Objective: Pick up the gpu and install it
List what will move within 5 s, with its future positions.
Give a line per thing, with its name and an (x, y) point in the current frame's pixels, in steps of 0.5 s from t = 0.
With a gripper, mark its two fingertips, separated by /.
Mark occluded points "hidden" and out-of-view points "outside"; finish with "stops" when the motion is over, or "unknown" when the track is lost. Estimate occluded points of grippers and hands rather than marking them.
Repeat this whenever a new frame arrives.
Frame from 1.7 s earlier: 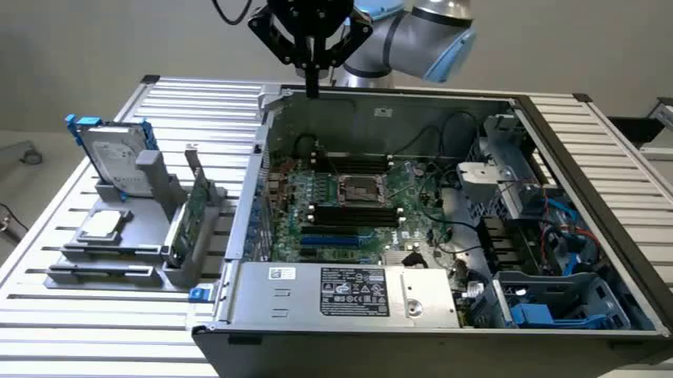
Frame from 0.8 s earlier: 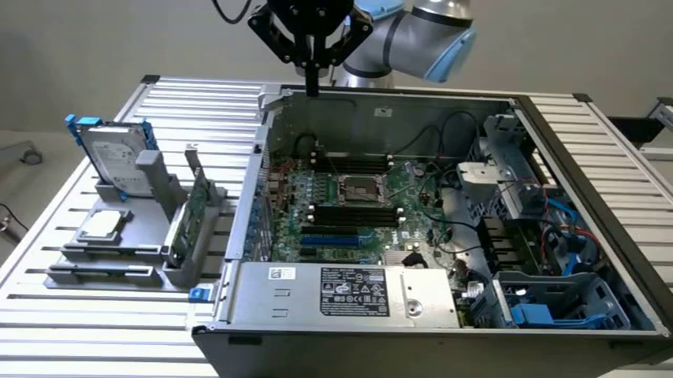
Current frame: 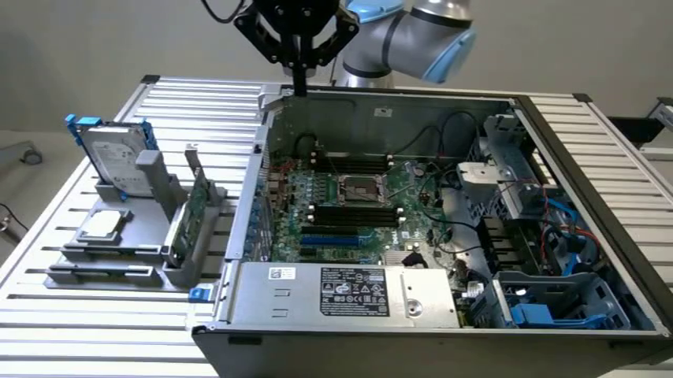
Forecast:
gripper: (300, 92)/(299, 92) (281, 96)/(281, 96) (263, 100)/(262, 100) (245, 103)/(244, 103) (227, 107)/(226, 107) (209, 110)/(208, 110) (191, 113)/(190, 113) (174, 116)/(173, 116) (163, 118)/(162, 118) stops

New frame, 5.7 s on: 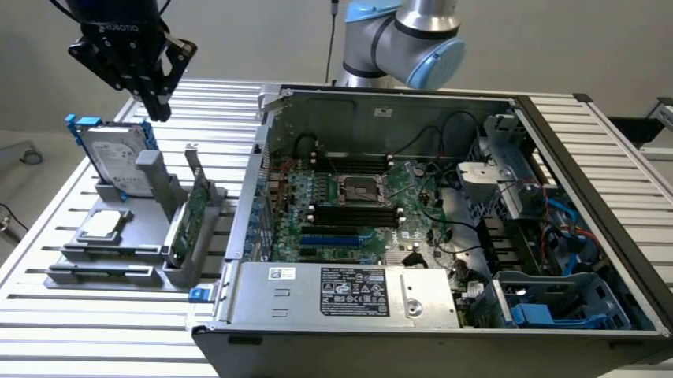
gripper: (163, 119)/(160, 119) (172, 119)/(151, 118) (175, 124)/(149, 123) (176, 133)/(150, 132) (177, 141)/(151, 140) (178, 148)/(153, 147) (179, 156)/(154, 155) (180, 163)/(155, 162) (181, 170)/(157, 169) (182, 177)/(158, 176) (184, 183)/(160, 182)

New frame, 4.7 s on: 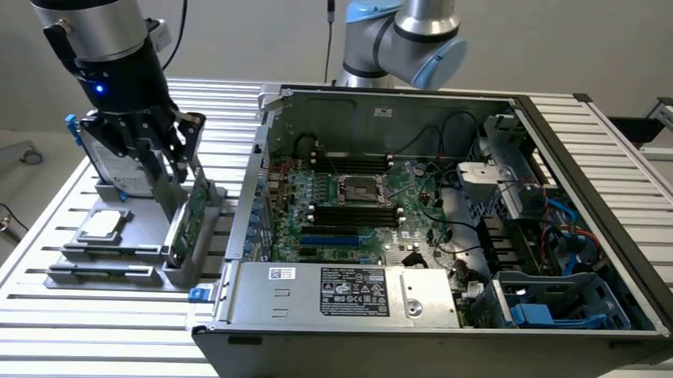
gripper: (183, 180)/(159, 179) (184, 185)/(160, 184) (186, 191)/(162, 190) (188, 196)/(164, 195) (189, 201)/(166, 200) (191, 205)/(168, 204) (191, 209)/(168, 208) (191, 212)/(169, 212) stops

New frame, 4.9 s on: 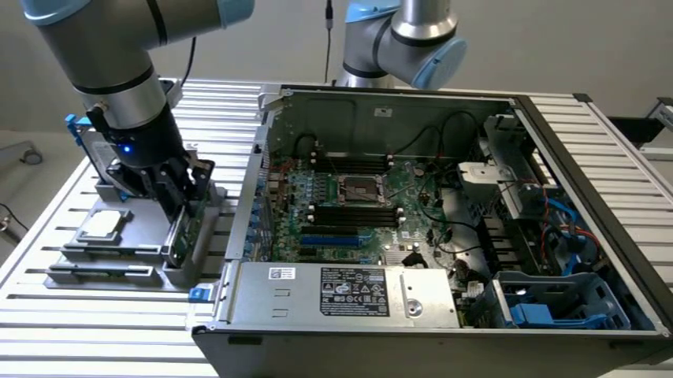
green graphics card: (188, 219) (187, 220) (186, 220) (186, 220) (183, 218) (179, 213) (174, 207) (169, 197) (165, 187) (163, 174) (167, 161)
gripper: (195, 213)/(173, 213) (190, 214)/(178, 213) (190, 214)/(179, 213) (190, 214)/(179, 213) (188, 211)/(177, 211) (184, 205)/(173, 204) (179, 195)/(168, 194) (175, 183)/(162, 183) (170, 172)/(157, 171) (168, 159)/(154, 158) (173, 145)/(160, 144)

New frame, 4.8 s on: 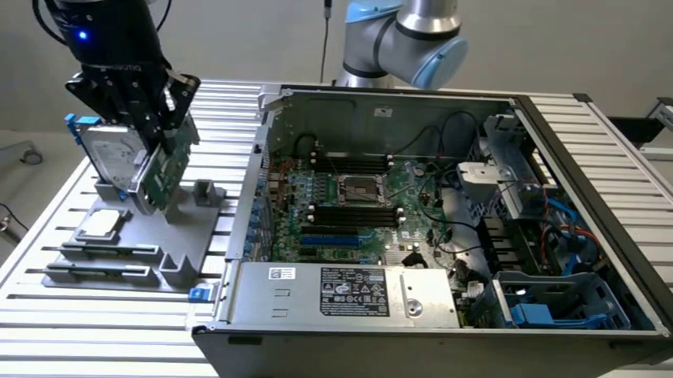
green graphics card: (163, 166) (172, 155) (184, 143) (198, 132) (213, 128) (230, 127) (248, 127) (267, 129) (289, 132) (310, 135) (330, 139)
gripper: (170, 151)/(156, 150) (179, 136)/(165, 135) (190, 122)/(175, 121) (204, 112)/(189, 111) (221, 106)/(206, 105) (240, 105)/(225, 104) (260, 106)/(245, 104) (280, 108)/(265, 106) (300, 112)/(286, 110) (320, 115)/(306, 114) (337, 118)/(324, 117)

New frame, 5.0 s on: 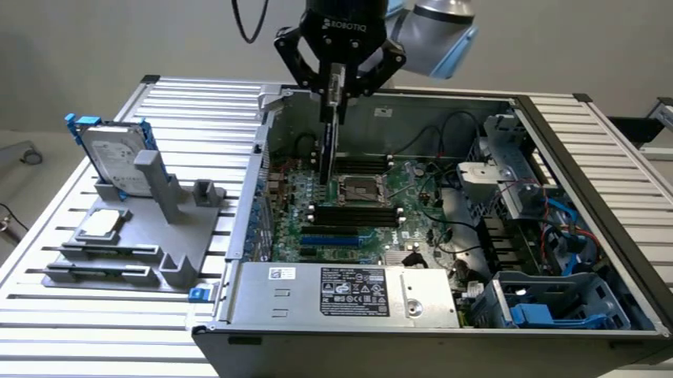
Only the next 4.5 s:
green graphics card: (330, 139) (346, 142) (358, 146) (368, 149) (377, 153) (380, 155) stops
gripper: (337, 118)/(324, 117) (353, 122)/(339, 120) (363, 126)/(350, 124) (373, 131)/(360, 130) (381, 136)/(368, 135) stops

